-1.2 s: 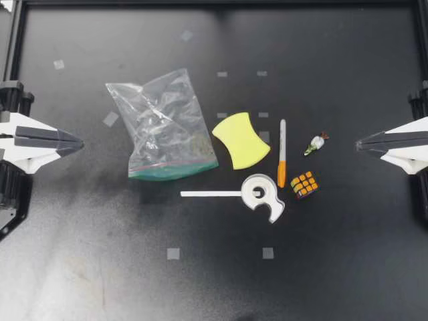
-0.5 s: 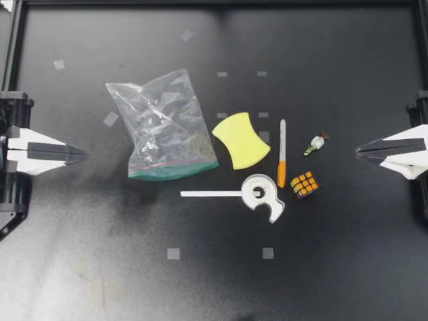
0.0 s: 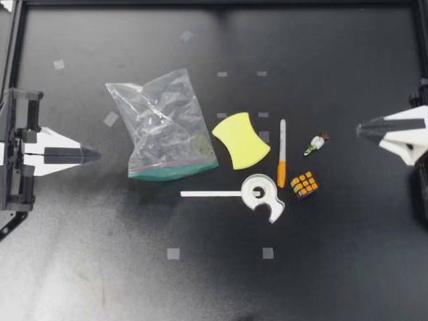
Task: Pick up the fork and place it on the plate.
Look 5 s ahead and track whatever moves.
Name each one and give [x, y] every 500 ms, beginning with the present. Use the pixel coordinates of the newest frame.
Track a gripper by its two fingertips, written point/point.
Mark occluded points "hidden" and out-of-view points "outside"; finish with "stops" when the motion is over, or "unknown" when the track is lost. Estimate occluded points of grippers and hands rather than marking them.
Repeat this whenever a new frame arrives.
robot's left gripper: [95, 154]/[95, 155] [94, 133]/[94, 138] [78, 129]/[78, 135] [98, 107]/[98, 163] [109, 129]/[106, 182] [148, 152]/[140, 202] [168, 173]/[157, 218] [168, 177]/[154, 219] [170, 165]/[156, 204] [161, 147]/[157, 181] [164, 155]/[163, 161]
robot's right gripper: [365, 131]/[365, 131] [364, 122]/[364, 122] [369, 115]/[369, 115] [368, 112]/[368, 112] [362, 116]/[362, 116] [357, 121]/[357, 121] [357, 124]/[357, 124] [357, 126]/[357, 126] stops

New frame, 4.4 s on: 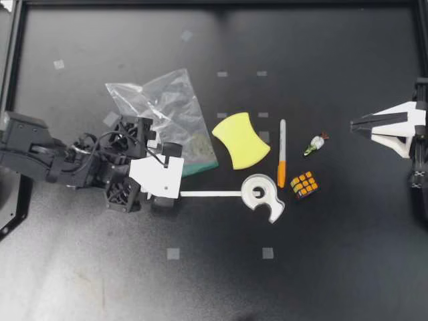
clear zip bag with green seal: [166, 128] [169, 124] [172, 120] [175, 116] [180, 122] [186, 128] [190, 132] [187, 134] [183, 136] stops
robot's left gripper: [162, 146]/[155, 182] [163, 154]/[162, 165] [169, 146]/[169, 151] [167, 133]/[168, 138] [164, 133]/[165, 138] [163, 137]/[164, 142] [163, 139]/[164, 145] [161, 143]/[162, 148] [157, 146]/[158, 151] stops
robot's right gripper: [358, 126]/[358, 126] [358, 128]/[358, 128] [357, 130]/[357, 130] [352, 137]/[352, 136] [352, 148]/[353, 131] [349, 152]/[351, 133] [339, 173]/[348, 147] [323, 196]/[336, 171] [303, 197]/[317, 170] [300, 201]/[315, 172] [306, 200]/[325, 173]

